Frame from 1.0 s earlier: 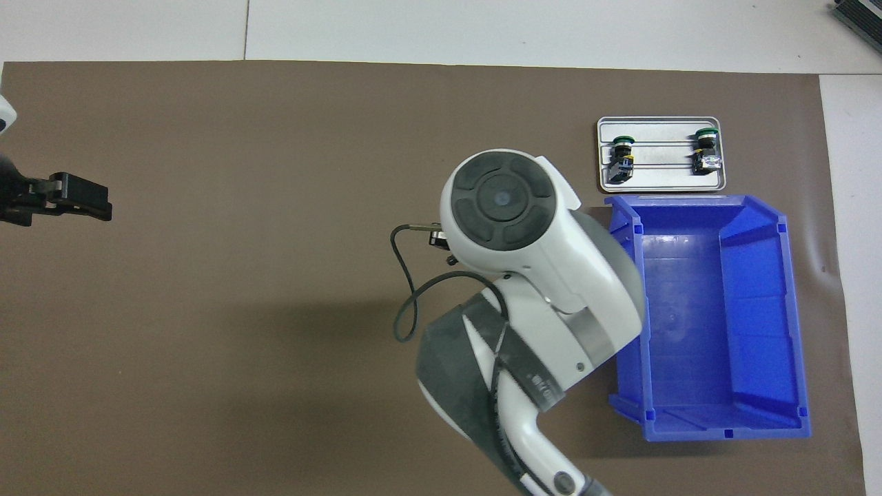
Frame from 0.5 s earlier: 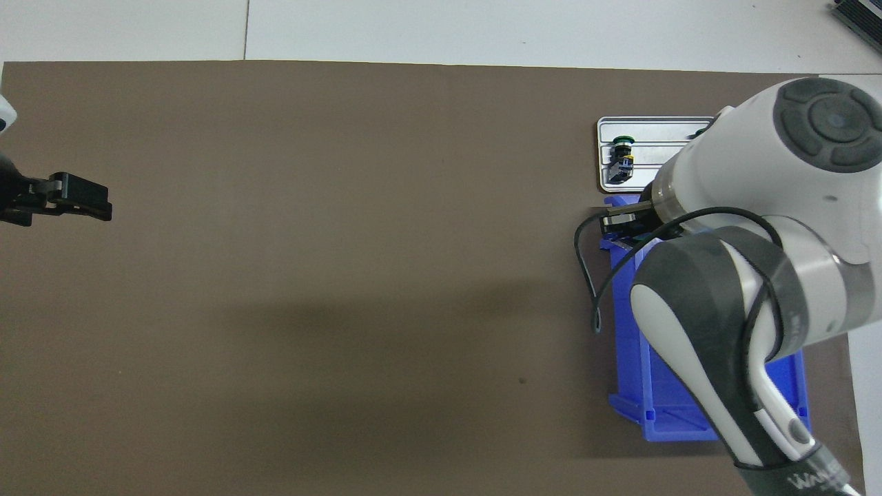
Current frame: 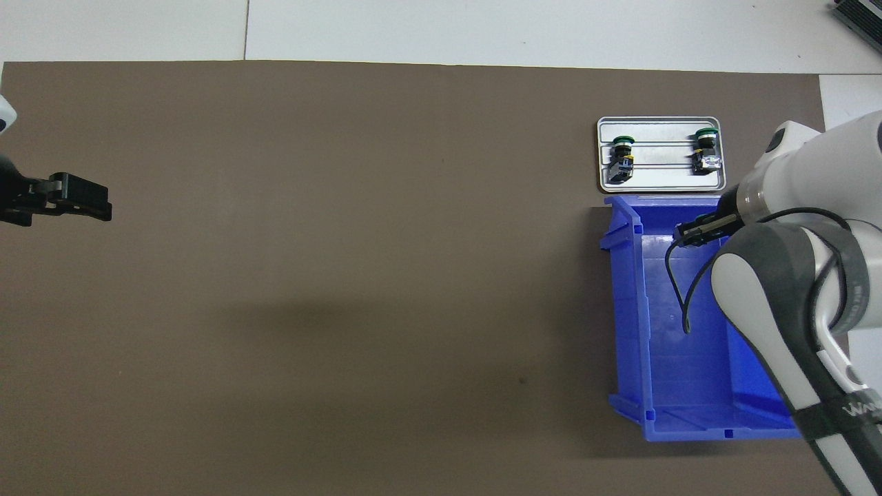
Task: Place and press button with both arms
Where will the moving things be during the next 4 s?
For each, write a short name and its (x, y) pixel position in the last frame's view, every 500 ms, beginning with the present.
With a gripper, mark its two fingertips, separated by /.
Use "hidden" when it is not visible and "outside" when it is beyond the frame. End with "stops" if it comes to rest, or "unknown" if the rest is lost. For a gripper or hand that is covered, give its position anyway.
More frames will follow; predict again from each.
green push button: hidden (693, 234) hidden hidden hidden (670, 238) stops
robot's right gripper: (707, 230)/(680, 238) (700, 234)/(678, 244) (685, 234)/(664, 243) (698, 227)/(655, 243) (729, 222)/(675, 223) (788, 210)/(723, 205) (838, 214)/(763, 208) (834, 227)/(760, 221) (819, 231)/(743, 229)

